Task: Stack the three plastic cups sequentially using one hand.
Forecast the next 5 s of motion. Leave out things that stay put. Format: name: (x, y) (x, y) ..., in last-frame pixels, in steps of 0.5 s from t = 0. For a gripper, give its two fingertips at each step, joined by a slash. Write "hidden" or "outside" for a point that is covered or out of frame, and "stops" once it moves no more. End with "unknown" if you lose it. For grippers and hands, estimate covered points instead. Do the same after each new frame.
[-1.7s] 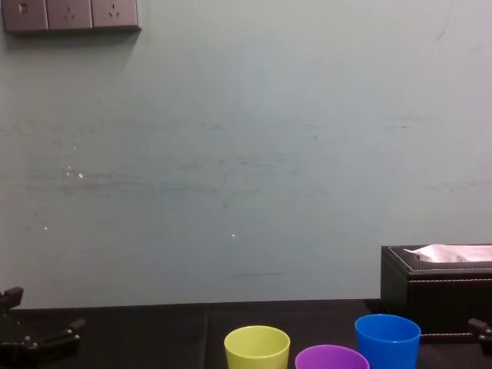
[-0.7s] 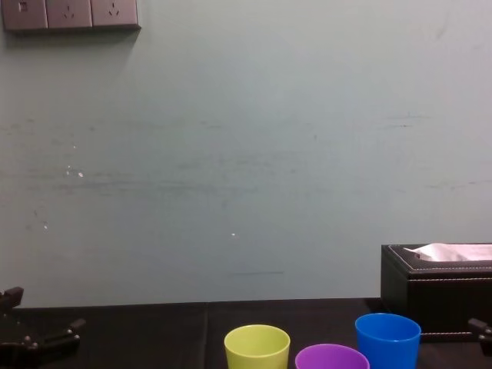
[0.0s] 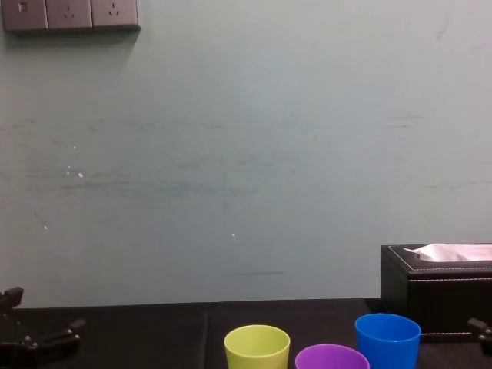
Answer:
right gripper: (472, 325)/(490, 300) (472, 325)/(490, 300) (470, 332)/(490, 306) (467, 344)/(490, 317) outside (416, 367)/(467, 360) (397, 367)/(449, 360) (383, 367)/(434, 352) (375, 367)/(425, 350) (368, 367)/(419, 351) (363, 367)/(413, 350)

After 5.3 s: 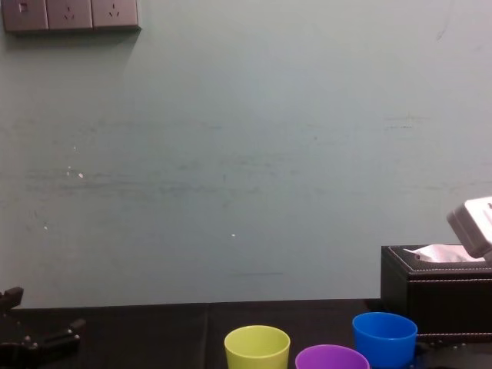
blue plastic cup: (384, 352) (384, 352) (385, 352) (386, 351) (388, 351) (387, 306) (351, 247) (304, 237) (271, 253) (263, 270) (258, 285)
right gripper: (361, 367)/(411, 350) (361, 367)/(404, 354) (361, 367)/(398, 359) (362, 367)/(395, 360) (362, 367)/(392, 361) (361, 327)/(391, 313) (326, 264)/(357, 251) (278, 256)/(309, 241) (248, 273)/(277, 256) (239, 291)/(268, 273) (235, 307)/(264, 288)

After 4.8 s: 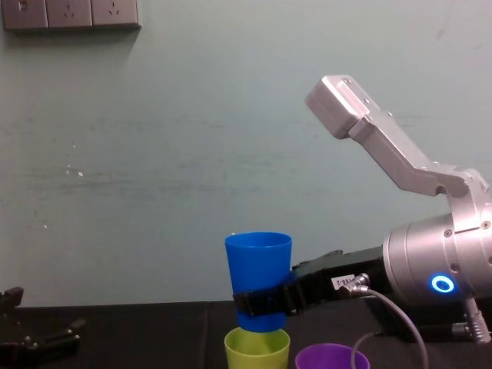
blue plastic cup: (259, 281) (257, 290) (255, 300) (255, 308) (258, 307) (258, 319) (257, 343) (257, 357) stops
right gripper: (236, 303)/(264, 284) (234, 313)/(263, 294) (233, 323)/(261, 304) (232, 330)/(260, 311) (235, 329)/(263, 310) (235, 331)/(267, 309) (233, 333)/(276, 301) (232, 328)/(283, 291) (243, 305)/(296, 273) (288, 311)/(344, 282) (348, 364)/(405, 329)

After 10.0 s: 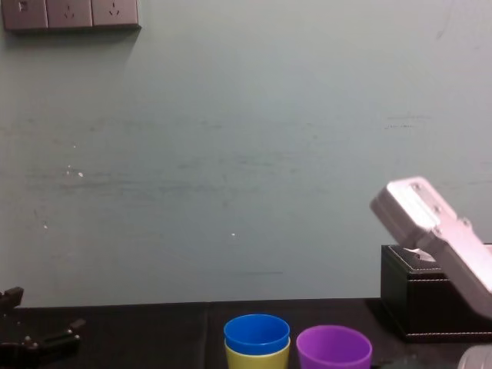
purple plastic cup: (334, 359) (334, 310) (307, 297) (279, 284) (261, 281) (257, 287) (257, 298) (255, 306) (256, 306) (256, 330) (257, 347)
right gripper: (304, 367)/(337, 367) (304, 327)/(336, 306) (276, 313)/(308, 293) (249, 299)/(280, 280) (230, 295)/(261, 276) (227, 302)/(258, 283) (227, 312)/(258, 293) (225, 320)/(256, 301) (225, 321)/(257, 301) (222, 322)/(267, 298) (221, 313)/(280, 286)

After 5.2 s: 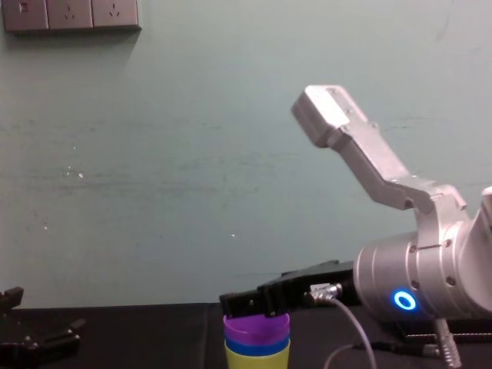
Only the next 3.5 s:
right gripper: (222, 305)/(284, 279) (281, 264)/(345, 243) (347, 317)/(421, 294) (347, 322)/(419, 299) (346, 327)/(418, 303) stops

